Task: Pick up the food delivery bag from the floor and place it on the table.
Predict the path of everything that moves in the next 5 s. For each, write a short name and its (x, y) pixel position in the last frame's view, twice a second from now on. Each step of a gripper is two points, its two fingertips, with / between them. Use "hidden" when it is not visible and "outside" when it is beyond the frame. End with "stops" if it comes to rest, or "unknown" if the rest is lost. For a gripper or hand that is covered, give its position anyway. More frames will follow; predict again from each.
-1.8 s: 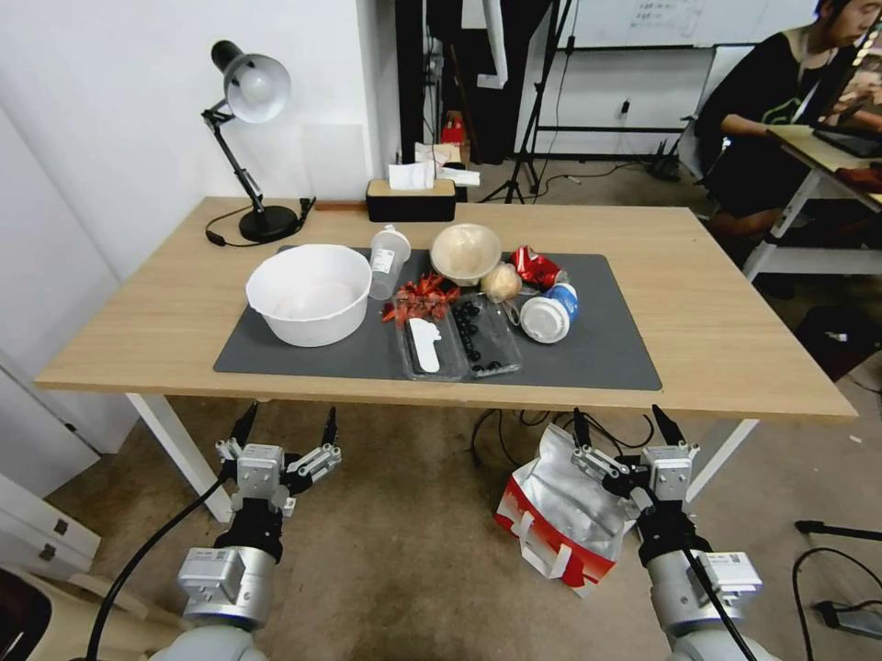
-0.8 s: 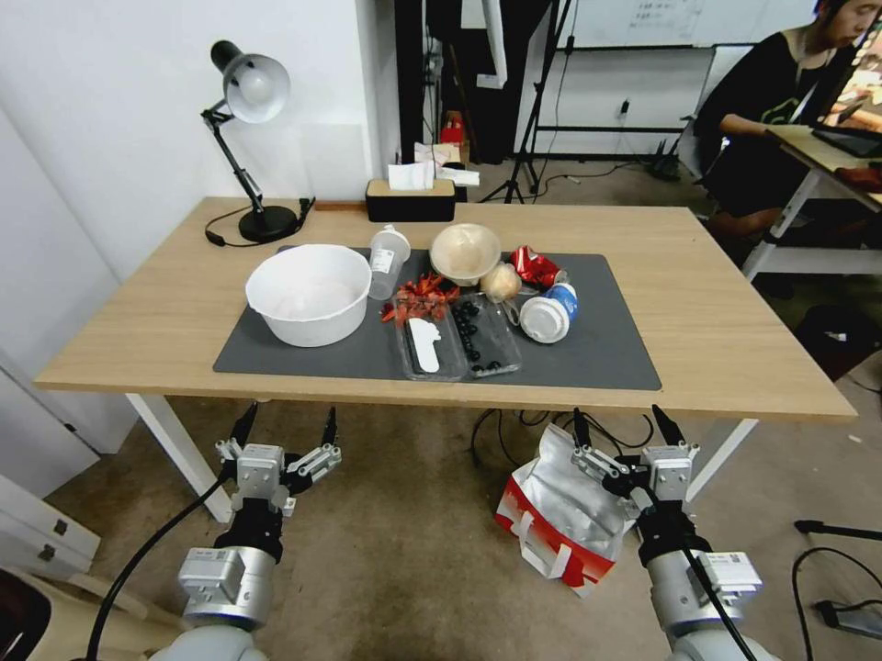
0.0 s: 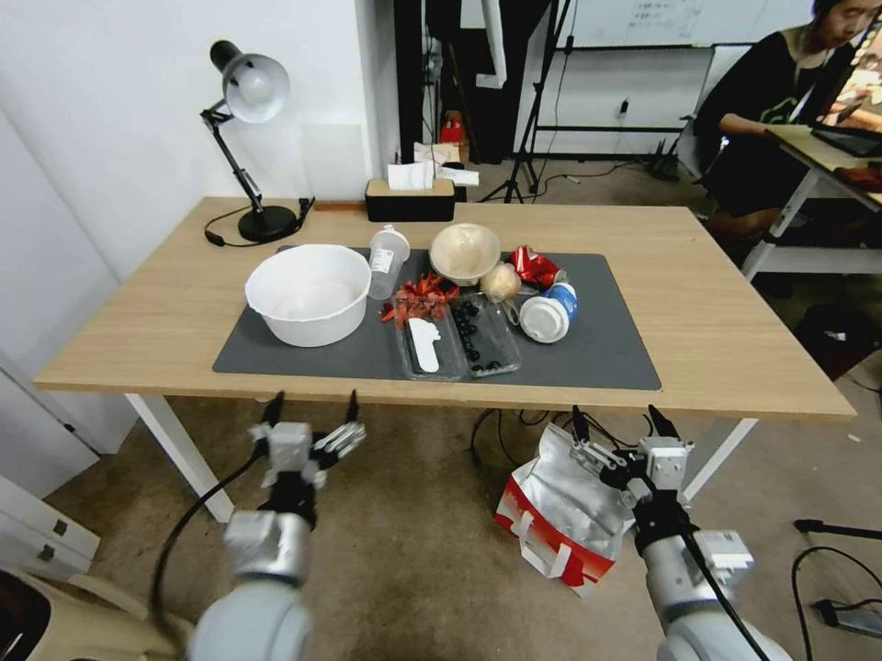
red and white food delivery bag: (566, 508) (566, 508) (566, 508) (566, 508) (567, 507) (569, 505) (571, 502) (574, 498) (576, 494) (578, 490) (580, 486)
robot's left gripper: (289, 390)/(357, 389) (329, 367)/(390, 363) (331, 365)/(388, 363) (330, 370)/(388, 368) (328, 370)/(388, 368) (328, 370)/(389, 367) (328, 374)/(389, 370) (325, 379)/(387, 376) (323, 381)/(385, 377) (323, 382)/(385, 378) (328, 385)/(390, 381)
robot's right gripper: (647, 407)/(574, 407) (643, 407)/(576, 400) (647, 388)/(577, 385) (646, 381)/(576, 382) (646, 378)/(575, 380) (646, 380)/(576, 381) (645, 382)/(575, 383) (643, 383)/(573, 384) stops

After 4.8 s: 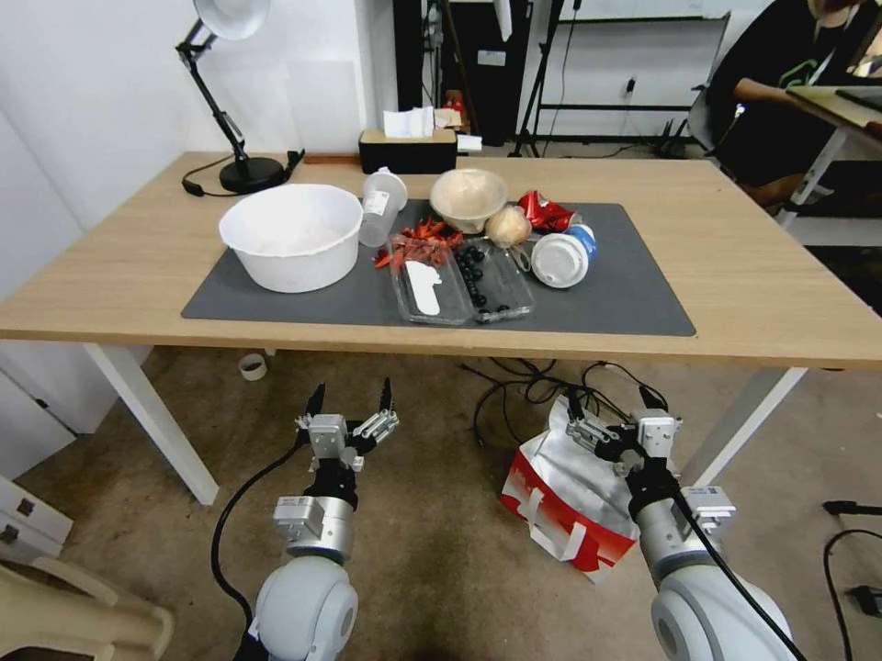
red and white food delivery bag: (579, 487) (582, 483) (585, 478) (588, 474) (591, 470) (593, 466) (596, 462) (598, 457) (602, 453) (605, 447) (609, 443)

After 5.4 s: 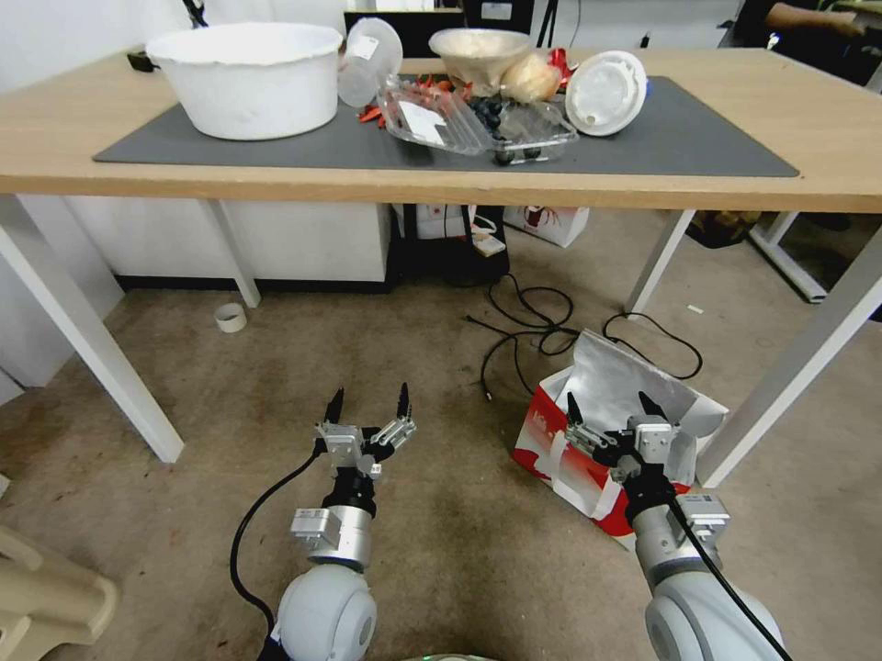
red and white food delivery bag: (612, 439) (615, 435) (615, 437) (615, 437) (615, 437) (615, 437) (615, 437) (614, 437) (614, 440) (609, 453) (621, 476)
robot's left gripper: (344, 389)/(404, 385) (344, 386)/(404, 381) (342, 384)/(402, 379) (375, 381)/(434, 379) (375, 380)/(433, 378) (368, 376)/(426, 374) stops
robot's right gripper: (638, 393)/(569, 394) (642, 387)/(572, 391) (703, 335)/(635, 357) (729, 336)/(670, 364) (689, 317)/(639, 346) (642, 332)/(600, 359) (635, 333)/(597, 361) (619, 354)/(599, 368) (608, 366)/(608, 366) (598, 389)/(598, 389) (619, 382)/(619, 383)

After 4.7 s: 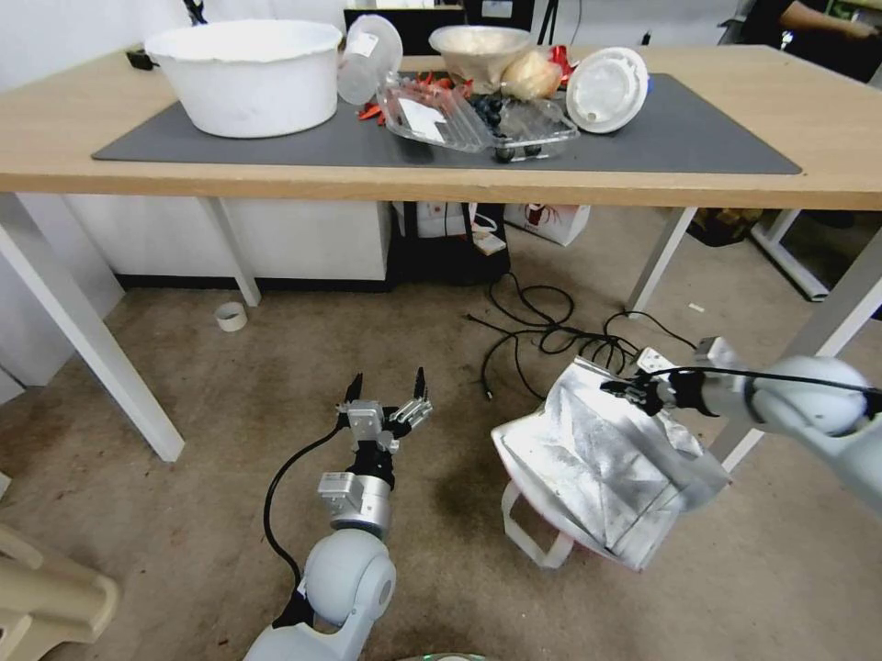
red and white food delivery bag: (606, 461) (630, 486) (655, 511) (657, 522) (640, 521) (633, 519) stops
robot's right gripper: (602, 388)/(602, 388) (623, 394)/(623, 394) (627, 408)/(627, 408) (622, 411)/(622, 411) (608, 407)/(608, 407) stops

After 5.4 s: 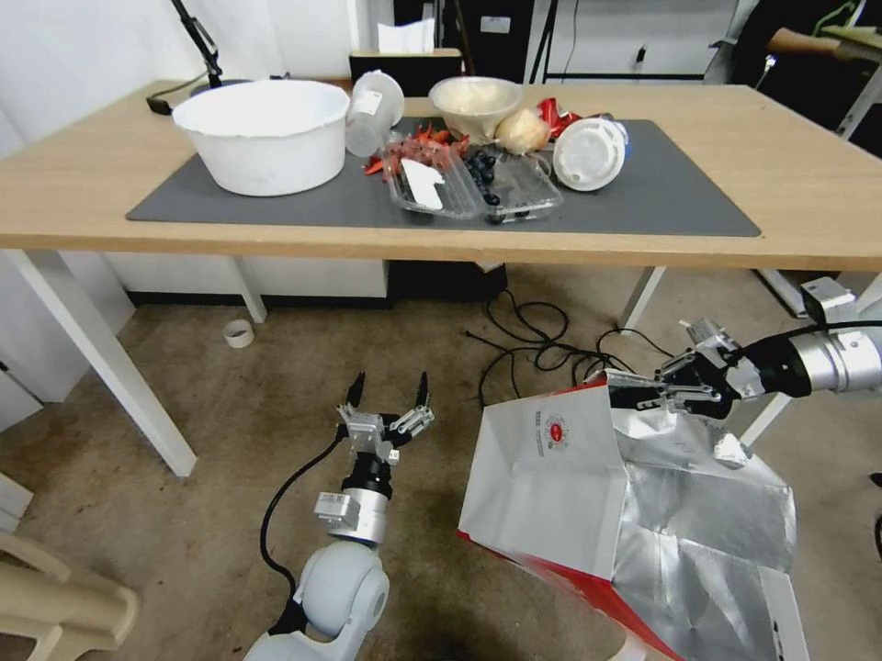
robot's left gripper: (365, 373)/(424, 374) (346, 376)/(406, 379) (335, 388)/(396, 391) (337, 392)/(398, 395) (338, 394)/(399, 399) (340, 397)/(402, 401) stops

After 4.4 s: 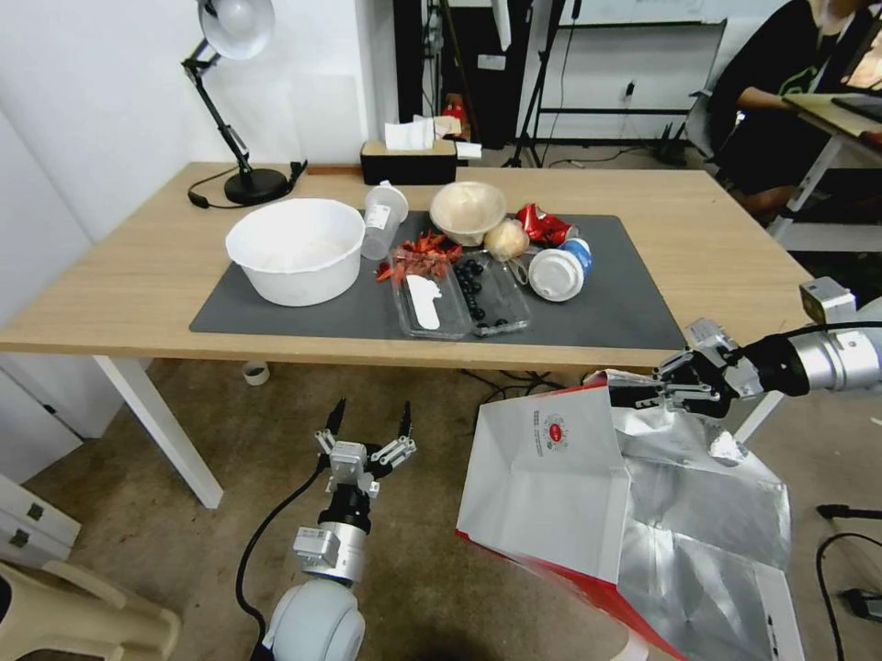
red and white food delivery bag: (626, 519) (625, 519) (624, 519) (624, 519) (623, 519) (621, 517) (620, 517) (624, 484) (630, 430) (636, 376) (673, 233)
robot's left gripper: (346, 399)/(408, 403) (346, 399)/(407, 404) (347, 400)/(408, 404) (348, 400)/(410, 405) (348, 401)/(409, 406) (349, 399)/(410, 404) (343, 395)/(405, 399) (339, 394)/(402, 398) (336, 394)/(398, 398) (329, 398)/(391, 402) (324, 398)/(387, 404)
robot's right gripper: (609, 403)/(609, 403) (608, 404)/(608, 404) (607, 404)/(607, 404) (608, 403)/(608, 403) (606, 404)/(606, 404) (604, 404)/(605, 404) (603, 401)/(603, 401) (604, 401)/(604, 401) (617, 373)/(618, 373) (649, 277)/(649, 277) (807, 24)/(807, 24)

